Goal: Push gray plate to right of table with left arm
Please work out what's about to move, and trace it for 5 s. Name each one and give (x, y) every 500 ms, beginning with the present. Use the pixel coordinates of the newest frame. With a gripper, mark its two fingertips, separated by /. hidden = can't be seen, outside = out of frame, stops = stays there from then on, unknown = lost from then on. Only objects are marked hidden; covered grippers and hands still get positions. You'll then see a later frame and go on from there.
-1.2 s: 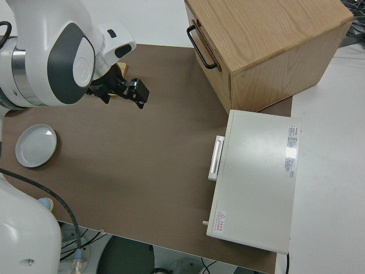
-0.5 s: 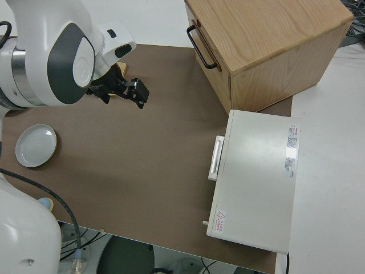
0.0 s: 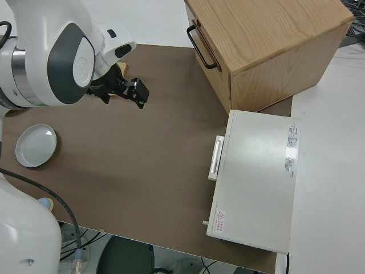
gray plate: (36, 146) (36, 146) (36, 146) (36, 146) (36, 146) (36, 146) (36, 146) (40, 146) (51, 147) (68, 151) (85, 154)
left gripper: outside outside outside outside (16, 146)/(16, 143) (18, 147)/(19, 145) (21, 149)/(21, 146) (25, 150)/(26, 147) (35, 152)/(35, 150) (51, 157)/(52, 154) (68, 161)/(68, 158)

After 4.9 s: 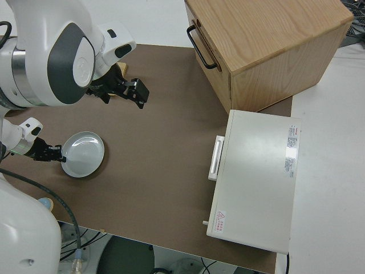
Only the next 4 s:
gray plate: (83, 154) (98, 155) (112, 155) (115, 156) (118, 157) stops
left gripper: (66, 161)/(66, 158) (80, 162)/(81, 159) (93, 163)/(94, 160) outside outside outside outside outside outside

